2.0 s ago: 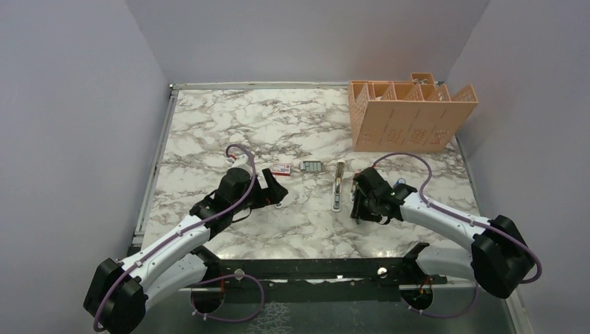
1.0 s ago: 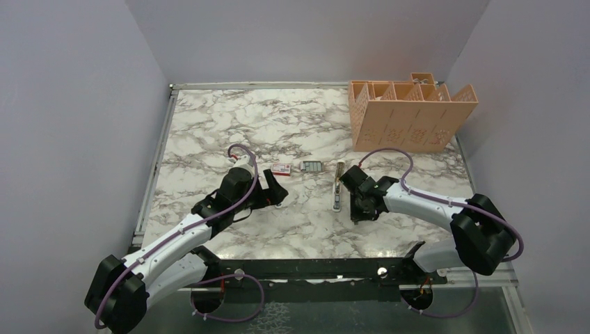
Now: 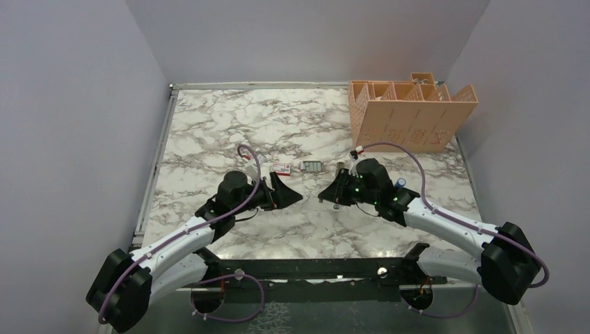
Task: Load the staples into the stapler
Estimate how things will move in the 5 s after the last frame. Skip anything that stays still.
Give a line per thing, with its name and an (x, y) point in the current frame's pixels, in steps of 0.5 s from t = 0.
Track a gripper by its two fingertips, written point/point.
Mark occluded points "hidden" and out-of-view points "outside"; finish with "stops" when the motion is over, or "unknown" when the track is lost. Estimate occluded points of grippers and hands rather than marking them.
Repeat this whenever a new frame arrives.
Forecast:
small metal staple strip: (320, 200) (310, 191) (303, 184) (304, 184) (304, 185) (304, 186) (300, 191) (290, 198) hidden hidden hidden
robot's left gripper: (289, 197)/(302, 196) (299, 188)/(306, 188) (308, 186)/(310, 187) (307, 186)/(307, 186) (306, 185)/(307, 185) (306, 185)/(307, 185) (304, 190)/(304, 190) (287, 195)/(289, 195) (285, 218)/(288, 218) (293, 223)/(296, 223) (291, 223)/(296, 224)
robot's right gripper: (320, 196)/(322, 196) (304, 183)/(306, 183) (302, 179)/(303, 180) (302, 179)/(303, 180) (302, 180)/(303, 181) (302, 181)/(303, 182) (308, 178)/(313, 181) (324, 183)/(333, 187) (328, 198)/(338, 202) (331, 204)/(341, 207) (335, 207)/(346, 210)

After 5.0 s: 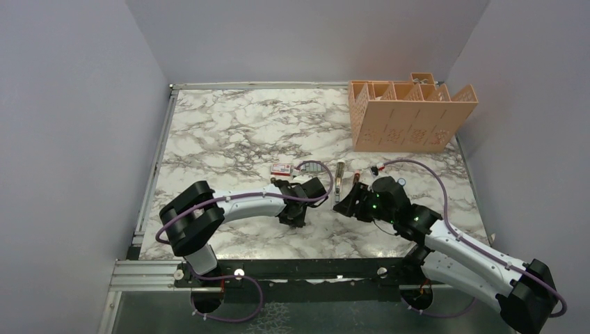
robot's left gripper: (290, 223)/(296, 224) (279, 191)/(296, 194) (234, 174)/(258, 171) (219, 179)/(243, 172) (212, 179)/(236, 171) (210, 181)/(235, 172) (208, 174)/(234, 166) stops
robot's right gripper: (335, 207)/(346, 210) (335, 205)/(347, 208) (297, 216)/(310, 214) (286, 218)/(298, 216) (293, 221)/(297, 220) (292, 221)/(295, 220) (286, 209)/(289, 208) (274, 191)/(277, 191) stops

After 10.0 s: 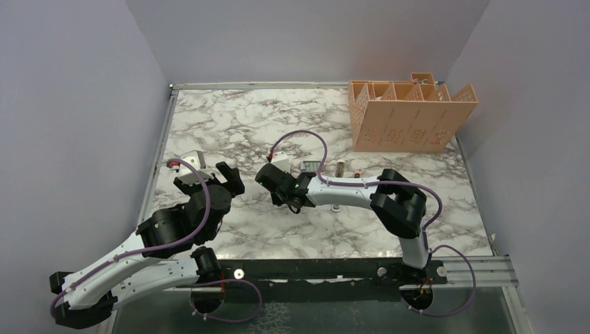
robot's left gripper: (210, 177)/(236, 169) (210, 177)/(236, 169) (210, 177)/(236, 169) (210, 177)/(236, 169) (210, 177)/(236, 169) (210, 177)/(236, 169) (210, 177)/(236, 169) (218, 178)/(245, 171) stops
robot's right gripper: (275, 195)/(278, 195) (275, 195)/(278, 194) (275, 194)/(278, 193) (275, 196)/(278, 196) (275, 198)/(278, 197) (275, 202)/(283, 200) (279, 186)/(284, 184) (307, 161)/(312, 161) stops

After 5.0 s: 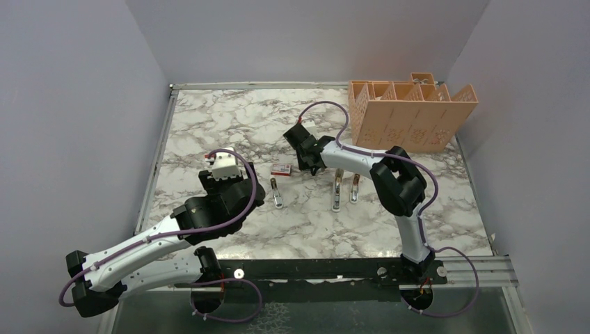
robot's right gripper: (305, 164)/(312, 163) (304, 164)/(310, 163) (305, 163)/(310, 163) (304, 162)/(307, 162) (306, 161)/(309, 161) (310, 172)/(313, 172) (305, 195)/(308, 195) stops

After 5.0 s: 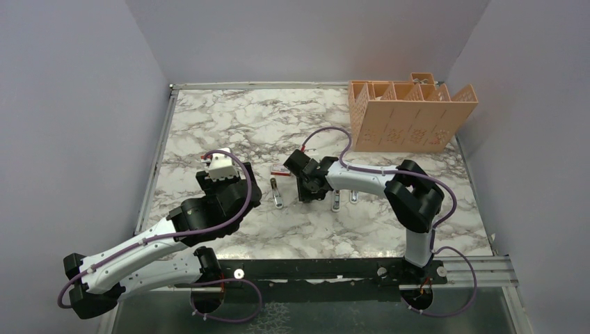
small metal staple strip: (307, 201) (307, 201) hidden hidden (354, 196) (354, 196) (354, 197) hidden hidden hidden (354, 197)
robot's left gripper: (221, 178)/(248, 173) (221, 178)/(248, 173) (222, 178)/(249, 173) (232, 179)/(260, 177) (241, 176)/(267, 174) (243, 176)/(269, 175) stops
robot's right gripper: (303, 199)/(311, 198) (305, 199)/(308, 198) (316, 184)/(320, 184) (355, 185)/(359, 186) (352, 185)/(356, 186) (352, 186)/(356, 186) (353, 187)/(357, 188) (353, 189)/(357, 189) (353, 189)/(357, 190) (353, 191)/(358, 192) (347, 180)/(357, 181)

